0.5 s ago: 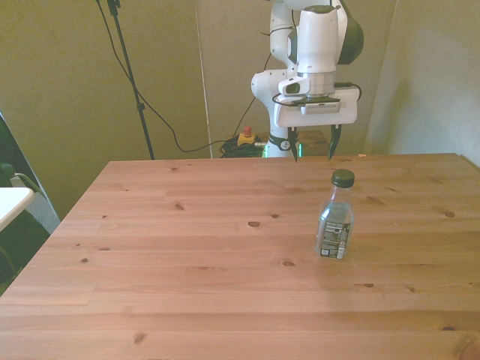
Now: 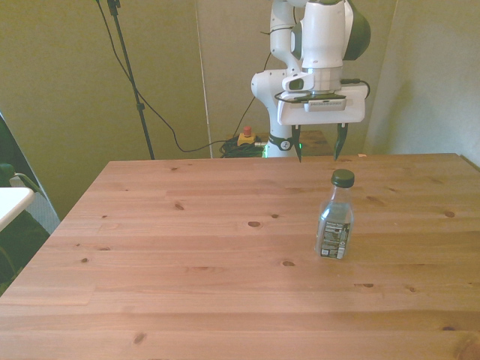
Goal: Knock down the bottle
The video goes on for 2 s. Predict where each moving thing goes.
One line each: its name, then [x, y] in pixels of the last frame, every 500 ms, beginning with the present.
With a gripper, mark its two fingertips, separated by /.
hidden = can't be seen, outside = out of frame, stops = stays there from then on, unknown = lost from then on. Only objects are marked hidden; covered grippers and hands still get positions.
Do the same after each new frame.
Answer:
clear plastic bottle with green cap: [335, 219] [335, 219] [335, 219] [336, 228] [336, 237]
gripper: [301, 158]/[333, 156] [319, 154]/[344, 155] [335, 164]/[348, 165] [339, 177]/[339, 177] [340, 200]/[340, 200]

